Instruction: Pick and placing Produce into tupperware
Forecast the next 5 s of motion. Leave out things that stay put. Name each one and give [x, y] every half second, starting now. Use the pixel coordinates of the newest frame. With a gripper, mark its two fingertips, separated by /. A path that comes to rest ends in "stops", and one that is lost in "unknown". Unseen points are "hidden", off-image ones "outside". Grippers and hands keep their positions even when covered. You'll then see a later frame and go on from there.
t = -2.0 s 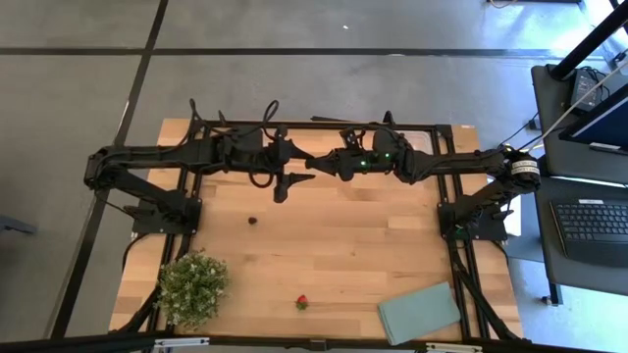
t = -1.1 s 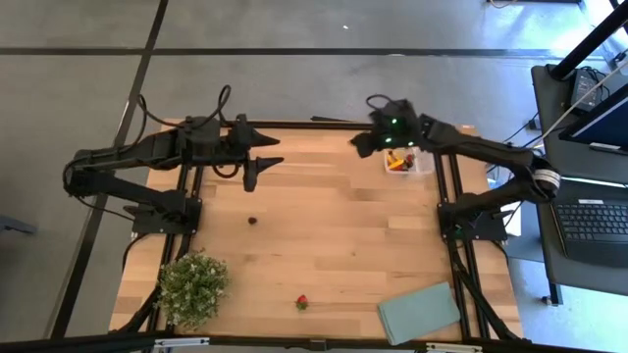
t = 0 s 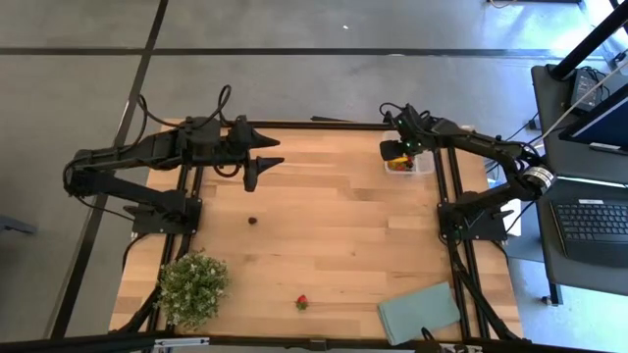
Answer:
dark purple berry: [252, 221] [252, 221] [252, 221] [252, 221] hidden hidden hidden hidden hidden hidden [302, 156]
robot's left gripper: [279, 142]/[283, 157] [276, 148]/[279, 163] [266, 170]/[268, 185] [259, 195]/[261, 208] [259, 206]/[260, 219] [250, 209]/[251, 222] [254, 210]/[255, 223] [252, 213]/[252, 224] [252, 217]/[252, 221] [268, 211]/[268, 216] [294, 170]/[295, 175]
robot's right gripper: [393, 153]/[403, 151] [370, 143]/[382, 137] [342, 167]/[350, 154] [337, 172]/[345, 158] [337, 172]/[346, 159] [336, 174]/[345, 161] [336, 173]/[345, 161] [336, 173]/[345, 161] [335, 172]/[345, 161] [333, 172]/[341, 167] [330, 156]/[335, 153]

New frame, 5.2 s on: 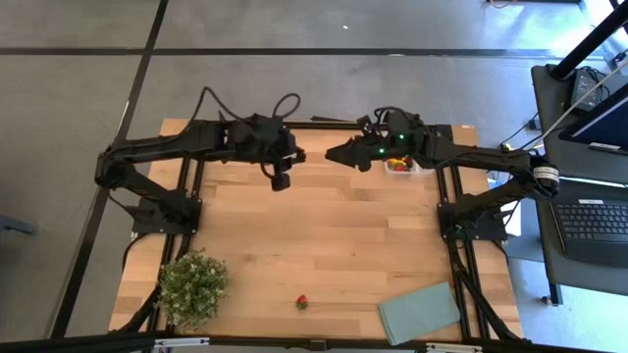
dark purple berry: [302, 156] [310, 155] [319, 153] [327, 152] hidden hidden hidden hidden hidden hidden hidden
robot's left gripper: [303, 152]/[303, 158] [322, 146]/[322, 152] [328, 146]/[329, 152] [331, 146]/[332, 153] [331, 140]/[333, 151] [331, 142]/[332, 165] [309, 158]/[312, 181] [302, 162]/[306, 185] [302, 163]/[306, 185] [302, 163]/[306, 185] [305, 184]/[304, 207]
robot's right gripper: [326, 155]/[328, 151] [326, 150]/[326, 146] [326, 149]/[325, 146] [326, 154]/[325, 151] [326, 154]/[325, 152] [327, 152]/[327, 150] [351, 142]/[355, 141] [391, 146]/[397, 146] [396, 157]/[403, 156] [391, 153]/[402, 152] [362, 152]/[370, 143]

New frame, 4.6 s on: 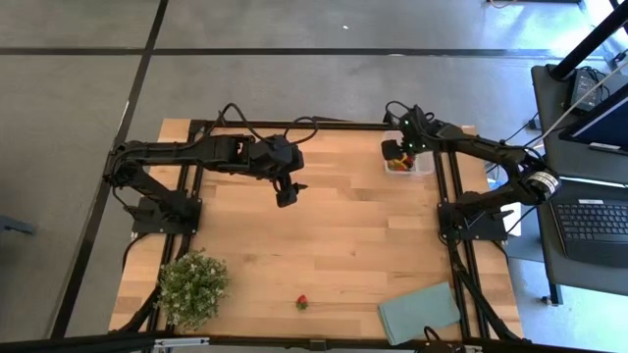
red strawberry: [302, 302] [302, 302] [302, 302] [302, 302] [302, 302] [302, 302] hidden hidden hidden hidden [404, 159]
robot's left gripper: [302, 163]/[306, 185] [305, 191]/[303, 214] [281, 195]/[281, 217] [268, 183]/[269, 209] [256, 179]/[258, 205] [260, 188]/[262, 213] [261, 188]/[263, 212] [261, 187]/[263, 212] [259, 179]/[264, 203] [256, 171]/[262, 196] [253, 169]/[260, 194]
robot's right gripper: [389, 152]/[402, 150] [356, 161]/[361, 149] [336, 222]/[331, 201] [305, 277]/[297, 256] [309, 303]/[297, 286] [306, 317]/[294, 300] [306, 310]/[296, 296] [301, 303]/[297, 295] [297, 225]/[298, 216] [377, 136]/[384, 133] [394, 155]/[401, 153]

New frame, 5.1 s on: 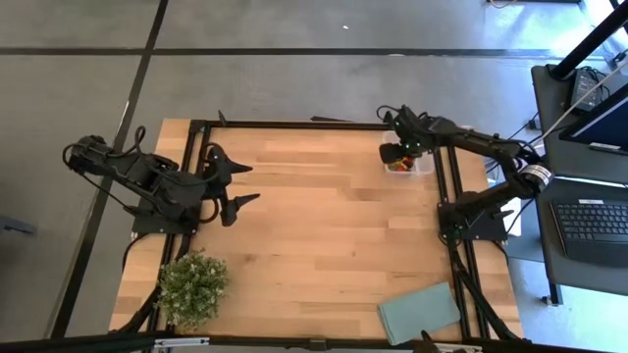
robot's left gripper: [253, 169]/[260, 194] [253, 169]/[260, 193] [239, 141]/[248, 166] [213, 134]/[228, 153] [216, 146]/[227, 163] [223, 148]/[237, 162] [225, 147]/[240, 158] [244, 163]/[251, 181] [242, 158]/[251, 175] stops
robot's right gripper: [394, 157]/[402, 156] [393, 159]/[405, 156] [385, 126]/[396, 120] [408, 149]/[415, 138] [404, 159]/[411, 149] stops

